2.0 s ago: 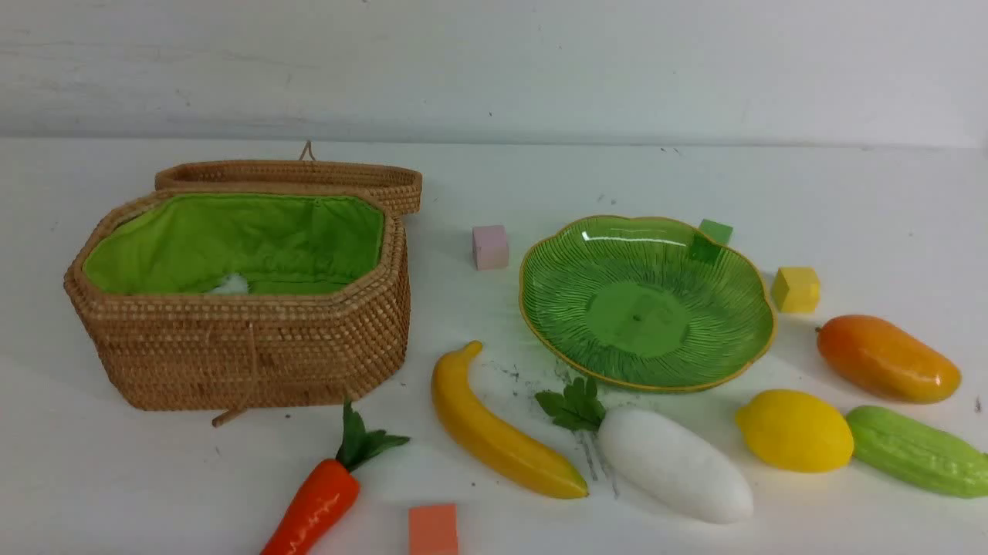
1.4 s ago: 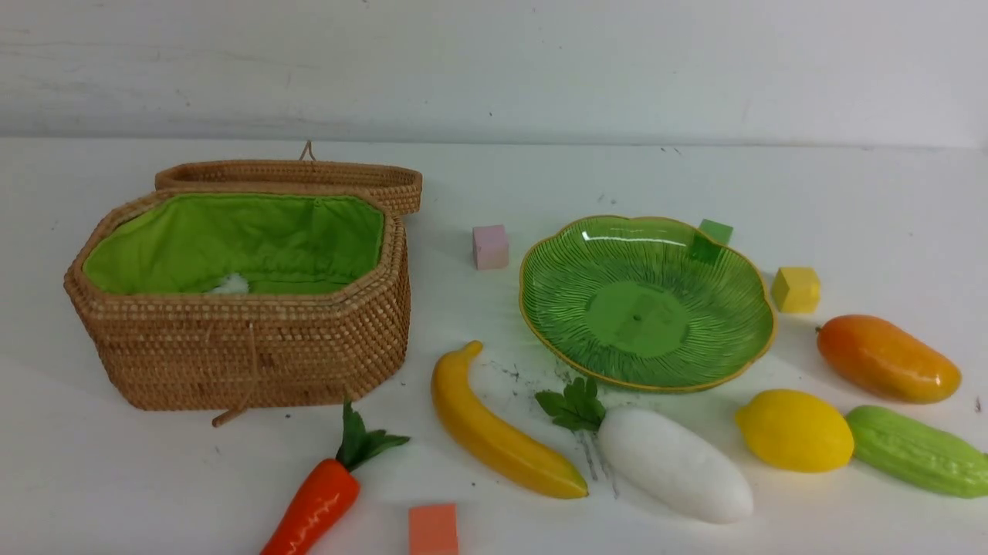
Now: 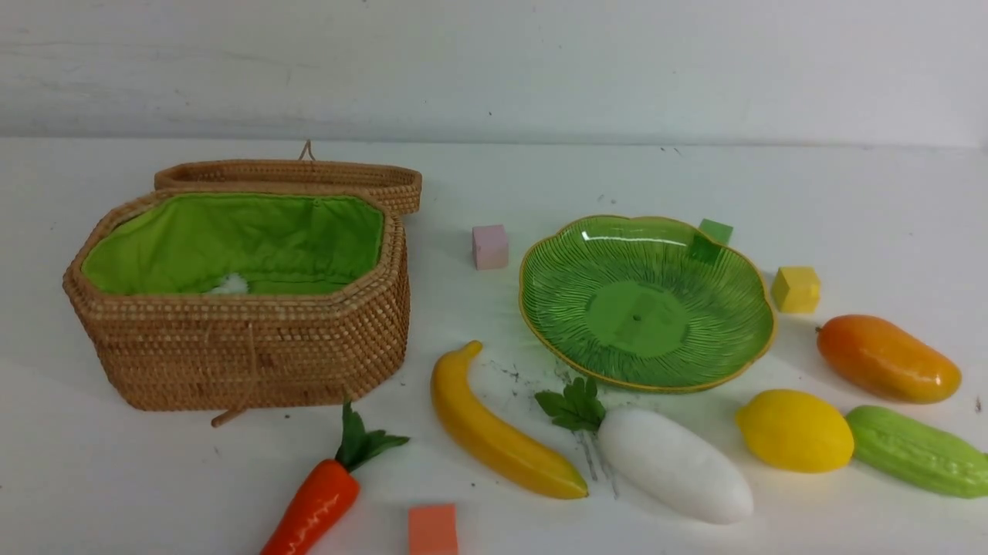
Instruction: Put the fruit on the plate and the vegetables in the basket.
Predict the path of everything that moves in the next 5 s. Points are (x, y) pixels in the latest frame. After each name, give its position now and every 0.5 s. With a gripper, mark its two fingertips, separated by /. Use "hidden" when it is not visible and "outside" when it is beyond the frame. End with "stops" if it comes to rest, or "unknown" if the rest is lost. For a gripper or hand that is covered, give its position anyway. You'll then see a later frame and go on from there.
orange carrot: (320, 498) (320, 498) (320, 498) (320, 498) (316, 498) (309, 498) (250, 310) (233, 192) (274, 268) (284, 291) hidden
robot's left gripper: outside (46, 421)/(46, 421) (139, 410)/(139, 410) (259, 540)/(262, 541) (243, 532)/outside outside (227, 407)/(261, 435) (191, 170)/(212, 206) (193, 162)/(214, 220) (277, 243)/(287, 249) (481, 425)/(534, 433)

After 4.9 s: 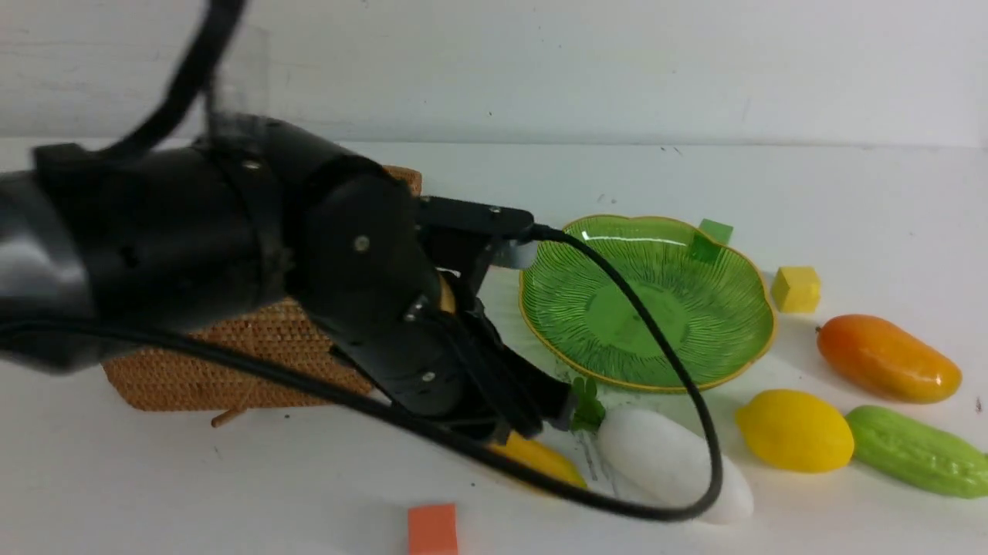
yellow banana: (494, 435) (494, 435) (499, 425) (500, 420) (500, 419) (499, 415) (494, 410) (496, 354) (576, 301) (669, 241) (679, 250)
robot's left gripper: (477, 418)/(504, 425) (478, 443)/(564, 442) (490, 441)/(544, 443) (474, 438)/(547, 440) (480, 421)/(552, 425) (474, 436)/(520, 441) (465, 433)/(503, 438) (443, 380)/(484, 383) (497, 306)/(537, 326) (611, 228)/(645, 253) (622, 243)/(649, 269)

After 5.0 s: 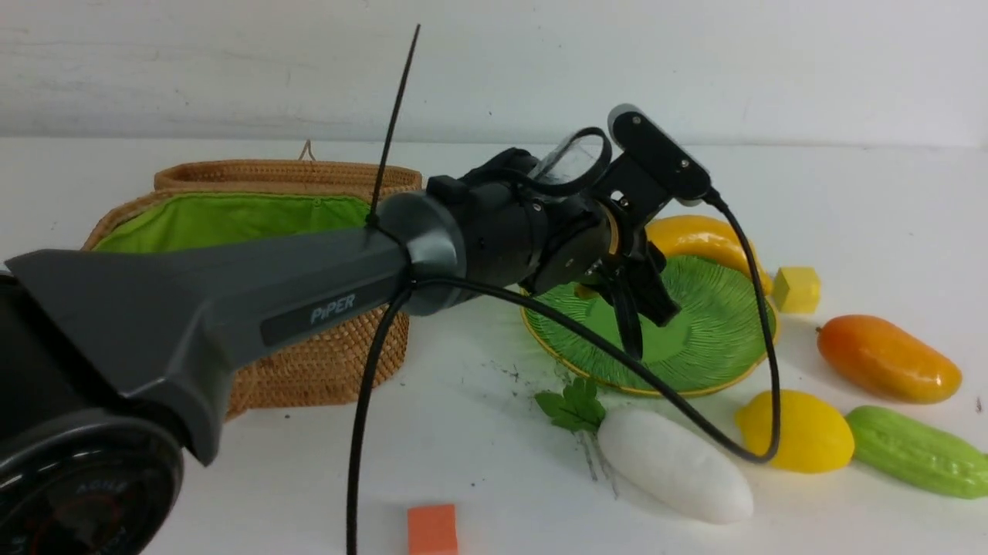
yellow banana: (679, 250) (624, 305) stops
white radish with leaves: (661, 456) (661, 456) (661, 456) (661, 456) (661, 456) (659, 457) (659, 461) (666, 471) (660, 468) (568, 336) (362, 160)
robot's left gripper: (622, 243)/(649, 269) (589, 230)/(645, 281) (509, 145)/(509, 145) (151, 442)/(151, 442) (47, 497)/(47, 497) (46, 496)/(46, 496) (47, 497)/(47, 497) (48, 504)/(48, 504) (48, 506)/(48, 506) (5, 438)/(5, 438) outside
robot's right gripper: outside outside outside (777, 419)/(800, 398) (684, 479)/(736, 431) (660, 504)/(706, 456) (667, 519)/(695, 471) (678, 537)/(706, 488) (672, 540)/(699, 487) (573, 405)/(613, 362) (325, 190)/(382, 146)

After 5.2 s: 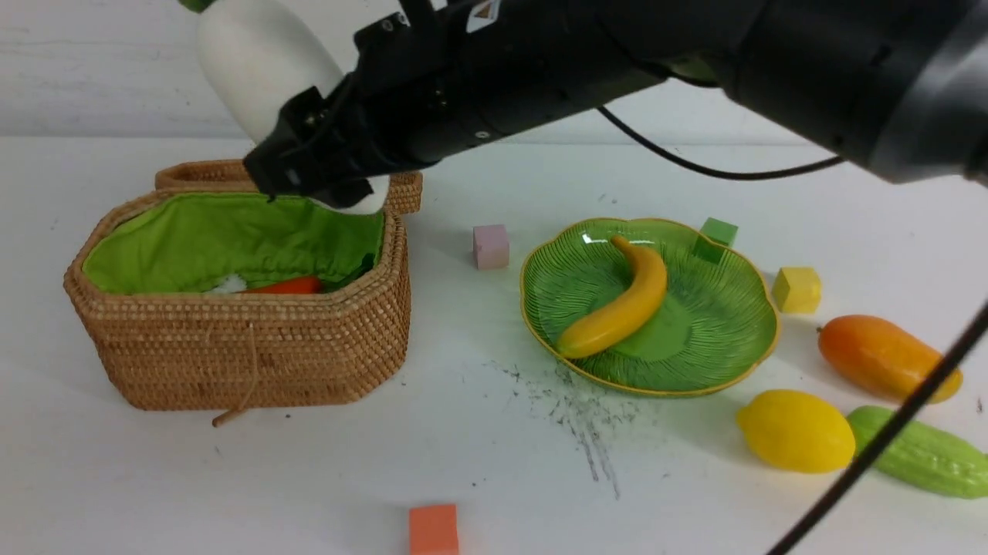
white radish with leaves: (279, 89) (239, 80) (247, 108) (239, 170) (232, 231) (224, 293) stops
robot's left gripper: outside outside outside outside outside outside outside/(1, 433) (48, 516)/(50, 519) (50, 525)/(51, 528) (50, 535)/(52, 538) (52, 540)/(54, 544)
robot's right gripper: (265, 171)/(325, 131) (218, 155)/(278, 119) (231, 175)/(285, 138) (239, 198)/(295, 159) (234, 208)/(291, 167) (480, 195)/(483, 193) (802, 234)/(802, 234) (892, 421)/(915, 411) (803, 465)/(830, 396) (779, 485)/(802, 422) (774, 493)/(796, 439)

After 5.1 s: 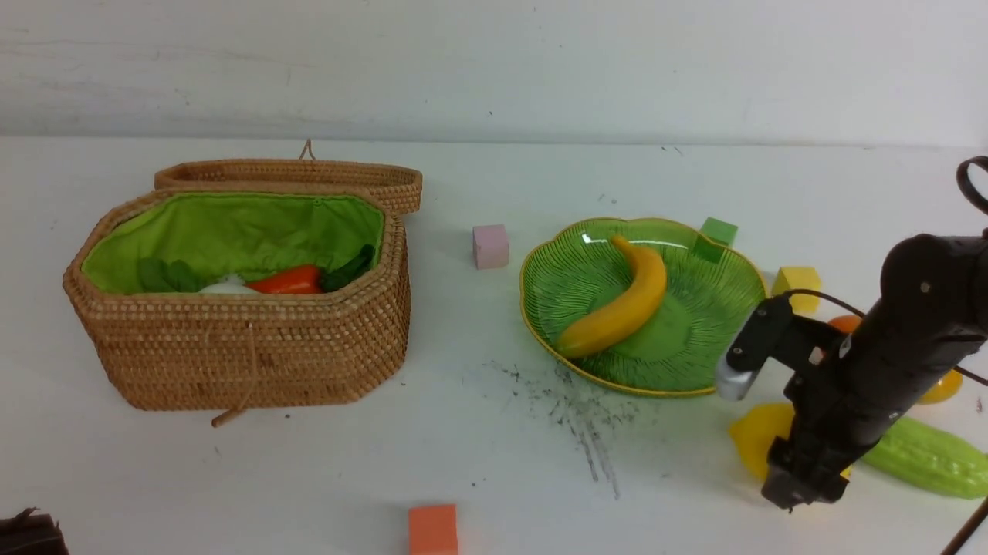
yellow lemon: (789, 447) (754, 353) (705, 294) (678, 308) stops
green bitter gourd: (917, 452) (917, 452) (917, 452) (917, 452) (917, 452) (912, 454) (892, 455) (897, 470) (647, 312) (336, 123) (275, 176)
robot's left gripper: (52, 541)/(54, 544) (42, 473)/(44, 478) (32, 445)/(35, 451) (39, 464)/(41, 470) (54, 544)/(57, 551) (55, 547)/(59, 553) (55, 547)/(59, 553) (55, 551)/outside (19, 479)/(24, 485) outside outside
robot's right gripper: (773, 496)/(795, 444) (698, 331)/(752, 313) (670, 311)/(735, 304) (742, 291)/(770, 282) (978, 445)/outside (906, 478)/(968, 443) (871, 510)/(907, 478) (862, 535)/(911, 528) (711, 329)/(765, 321) (295, 175)/(353, 150) (232, 177)/(289, 144)

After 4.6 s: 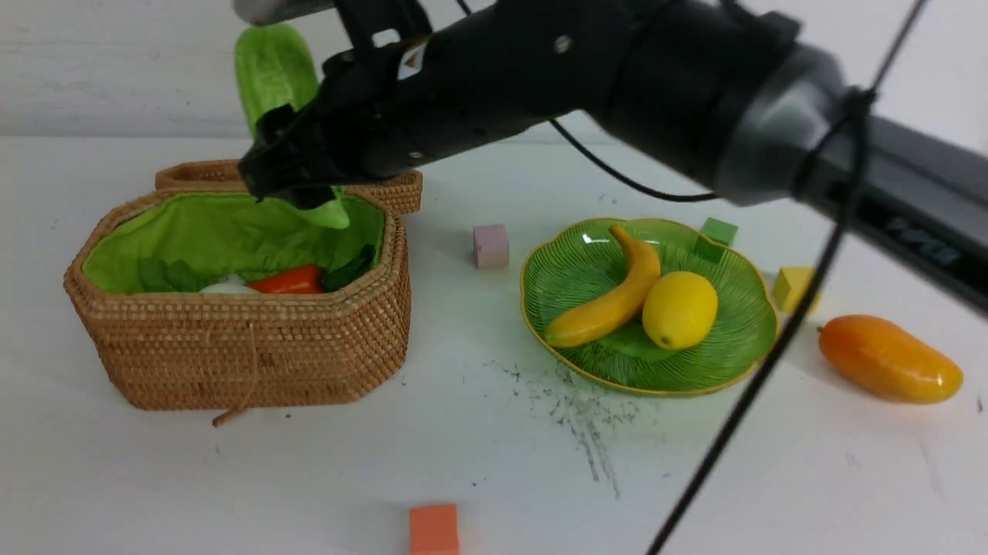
yellow banana: (614, 296) (614, 296) (614, 296) (614, 296) (614, 296) (614, 296) (614, 296) (614, 296) (616, 291) (619, 279) (621, 274)
yellow lemon: (679, 310) (679, 310) (679, 310) (679, 310) (679, 310) (679, 310) (679, 310) (679, 310) (684, 308) (707, 300) (718, 299)
green bitter gourd: (289, 123) (272, 190) (293, 262) (301, 291) stops
orange mango: (888, 359) hidden (888, 359) (888, 359) (888, 359) (884, 358) (882, 344) (803, 293) (659, 285) (631, 323) (625, 327)
robot's left gripper: outside outside outside (46, 529)/(50, 536) outside outside outside outside outside outside outside
robot's right gripper: (255, 175)/(311, 147) (227, 179)/(293, 141) (315, 181)/(353, 145) (786, 127)/(786, 126) (900, 339)/(960, 323) (872, 383)/(922, 345) (861, 410)/(903, 381) (768, 295)/(829, 294) (602, 294)/(661, 287) (658, 273)/(709, 260) (978, 426)/(980, 426)

